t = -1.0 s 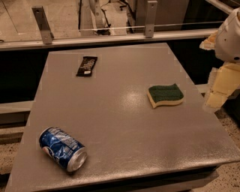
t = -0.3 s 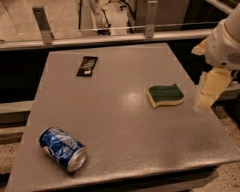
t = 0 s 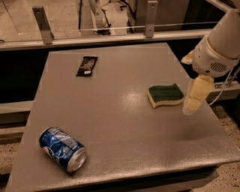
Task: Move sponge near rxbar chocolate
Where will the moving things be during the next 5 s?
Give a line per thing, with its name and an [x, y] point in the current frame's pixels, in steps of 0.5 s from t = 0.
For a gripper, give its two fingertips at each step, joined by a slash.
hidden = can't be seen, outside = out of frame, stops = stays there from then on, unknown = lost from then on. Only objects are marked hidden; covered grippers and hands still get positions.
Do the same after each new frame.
green and yellow sponge: [165, 95] [165, 95] [165, 95] [167, 89] [168, 83] [168, 79] [165, 79] [151, 75] [136, 71] [127, 67] [120, 63]
robot gripper with yellow fingers: [187, 112]/[182, 61] [177, 115]/[174, 71] [171, 113]/[170, 77] [172, 104]/[171, 74] [173, 94]/[172, 71] [173, 87]/[172, 69] [170, 88]/[169, 69] [155, 83]/[155, 66] [141, 78]/[140, 62] [132, 75]/[132, 59] [124, 71]/[125, 56]

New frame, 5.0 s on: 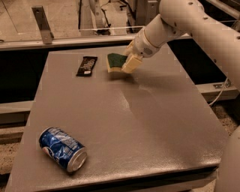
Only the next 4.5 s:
green and yellow sponge: [120, 63] [117, 61] [115, 63] [113, 65] [112, 66] [112, 67] [111, 67] stops
robot gripper with yellow fingers: [124, 71]/[125, 56] [122, 68]/[122, 53] [119, 70]/[119, 55] [117, 71]/[117, 56] [116, 72]/[116, 57] [116, 73]/[115, 58] [115, 73]/[115, 58] [115, 72]/[113, 56] [114, 72]/[112, 52] [123, 76]/[120, 43]

